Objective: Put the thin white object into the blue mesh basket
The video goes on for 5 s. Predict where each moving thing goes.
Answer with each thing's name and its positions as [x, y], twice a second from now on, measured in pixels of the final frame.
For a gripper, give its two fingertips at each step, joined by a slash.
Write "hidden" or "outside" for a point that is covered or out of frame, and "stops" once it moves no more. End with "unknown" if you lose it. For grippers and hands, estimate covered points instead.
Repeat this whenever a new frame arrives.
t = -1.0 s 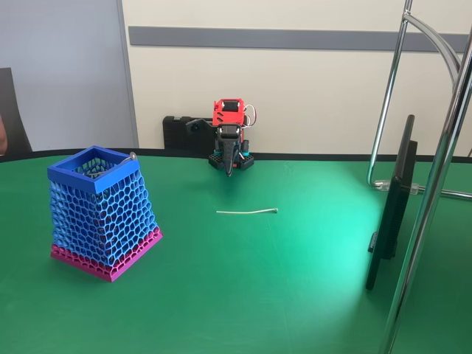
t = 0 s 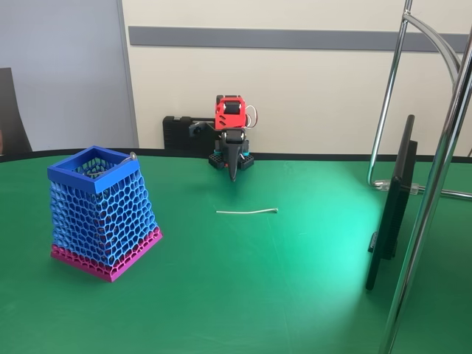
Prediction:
white zip tie: [248, 212] [248, 212] [248, 212] [248, 212] [248, 212] [247, 211] [247, 210] [246, 209] [214, 182] [181, 154] [146, 136]
black robot gripper: [233, 180]/[233, 181] [235, 183]/[235, 184] [250, 184]/[250, 185] [263, 187]/[263, 185] [270, 195]/[269, 193] [270, 201]/[269, 198] [271, 206]/[269, 203] [271, 211]/[269, 208] [240, 178]/[240, 178] [209, 146]/[211, 148] [172, 120]/[174, 126]

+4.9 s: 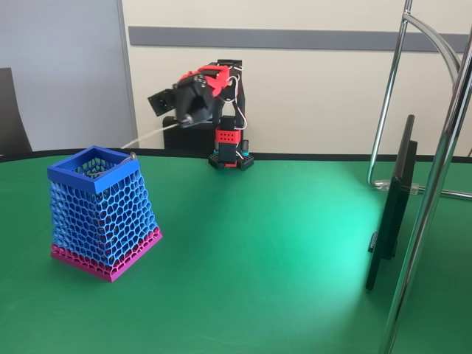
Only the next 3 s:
white zip tie: [155, 133] [112, 147] hidden hidden hidden hidden hidden
black robot gripper: [184, 119]/[187, 124] [122, 124]/[123, 135] [100, 120]/[104, 132] [136, 124]/[142, 136] [202, 149]/[205, 158] [230, 165]/[230, 167] [232, 170]/[232, 172]

